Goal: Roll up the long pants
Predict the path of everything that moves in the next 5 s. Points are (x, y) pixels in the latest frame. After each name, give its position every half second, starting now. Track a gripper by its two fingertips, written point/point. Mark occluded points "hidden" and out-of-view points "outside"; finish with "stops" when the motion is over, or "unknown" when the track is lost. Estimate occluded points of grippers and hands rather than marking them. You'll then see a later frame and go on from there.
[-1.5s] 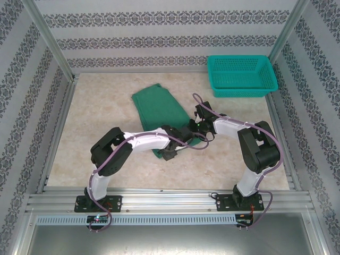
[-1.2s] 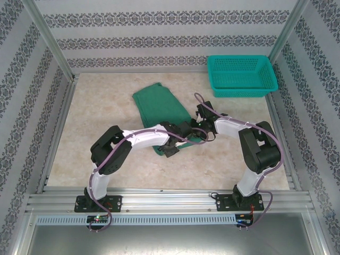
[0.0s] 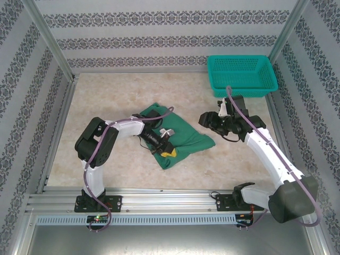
green long pants: (174, 137) (171, 135) (168, 134) (166, 134) (162, 131) (159, 128) (157, 126) stops
robot's left gripper: (173, 156)/(174, 156) (167, 154)/(167, 154) (164, 153)/(164, 153) (162, 154)/(162, 154) (144, 135)/(149, 136) (158, 153)/(161, 156) (153, 148)/(156, 151) (150, 147)/(153, 155) (152, 148)/(155, 158) (152, 148)/(154, 158) (150, 146)/(155, 158)
robot's right gripper: (200, 122)/(209, 126) (200, 142)/(200, 142) (193, 143)/(193, 143) (183, 136)/(183, 136) (176, 135)/(177, 135) stops

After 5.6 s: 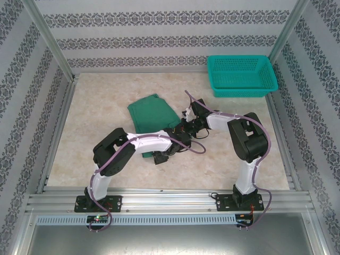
green long pants: (157, 125) (158, 126) (158, 126) (158, 126) (158, 126) (161, 132) (165, 140) (166, 144) (160, 143) (156, 145) (154, 144)
robot's left gripper: (152, 145)/(155, 157) (149, 139)/(149, 140) (157, 149)/(157, 149) (163, 142)/(167, 156) (159, 138)/(166, 152) (157, 139)/(157, 140) (167, 155)/(168, 156) (177, 155)/(178, 155) (170, 151)/(171, 151) (165, 158)/(166, 157) (163, 156)/(164, 155)
robot's right gripper: (174, 135)/(175, 135) (175, 129)/(175, 129) (178, 132)/(178, 133) (179, 133)/(179, 133) (179, 133)/(179, 133) (181, 131)/(181, 132) (192, 118)/(194, 119) (197, 119)/(199, 120) (184, 128)/(192, 132) (175, 141)/(187, 143) (169, 138)/(182, 141)

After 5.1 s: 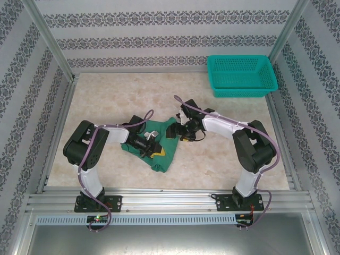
green long pants: (154, 143) (152, 142) (164, 142) (164, 142) (163, 141) (164, 139) (169, 145) (174, 152) (173, 152) (172, 149) (182, 150)
robot's left gripper: (163, 156)/(164, 155) (162, 153)/(163, 153) (151, 134)/(155, 135) (174, 157)/(178, 166) (167, 154)/(170, 165) (166, 155)/(167, 157) (178, 166)/(180, 167) (180, 163)/(181, 163) (178, 161)/(178, 160) (168, 146)/(171, 147) (177, 152)/(183, 161)
robot's right gripper: (168, 137)/(181, 139) (171, 137)/(172, 137) (184, 142)/(186, 143) (184, 144)/(187, 145) (183, 145)/(185, 146) (183, 140)/(187, 141) (192, 123)/(202, 128) (185, 138)/(199, 143) (180, 148)/(193, 152) (185, 146)/(188, 148) (192, 150)/(196, 152)

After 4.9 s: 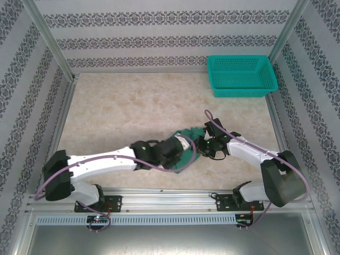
green long pants: (182, 150) (182, 149) (184, 149) (186, 149) (186, 150) (182, 153) (177, 152) (172, 151) (167, 149) (163, 148) (161, 145)
robot's left gripper: (170, 148)/(176, 156) (184, 157)/(187, 169) (181, 153)/(181, 155) (190, 158)/(191, 159) (189, 160)/(189, 161) (179, 163)/(179, 164) (174, 158)/(175, 158) (169, 156)/(169, 156) (169, 155)/(169, 154) (165, 152)/(165, 151) (165, 150)/(165, 149)
robot's right gripper: (193, 150)/(196, 152) (191, 150)/(195, 152) (191, 144)/(195, 146) (192, 135)/(202, 141) (205, 124)/(215, 133) (204, 131)/(214, 139) (190, 141)/(201, 148) (172, 146)/(185, 154) (164, 149)/(177, 156) (157, 147)/(168, 155) (159, 147)/(163, 150)

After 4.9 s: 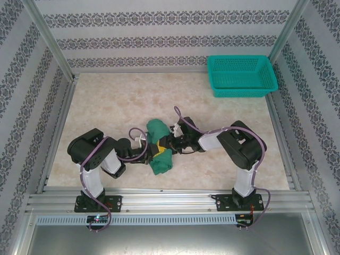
green long pants: (159, 146) (173, 132) (182, 104) (218, 76) (240, 62) (241, 73) (242, 79) stops
robot's left gripper: (163, 150)/(163, 150) (161, 124)/(166, 123) (157, 127)/(161, 126) (160, 135)/(162, 135) (158, 135)/(160, 135) (156, 135)/(158, 135) (152, 129)/(158, 129) (120, 98)/(133, 98) (102, 113)/(121, 112) (91, 116)/(110, 113) (97, 122)/(115, 121)
robot's right gripper: (157, 148)/(161, 150) (170, 134)/(175, 137) (179, 106)/(184, 110) (211, 58)/(215, 63) (246, 55)/(247, 62) (239, 72)/(238, 81) (241, 61)/(244, 78) (201, 86)/(220, 87) (204, 113)/(224, 109) (215, 112)/(234, 111) (225, 116)/(244, 117)

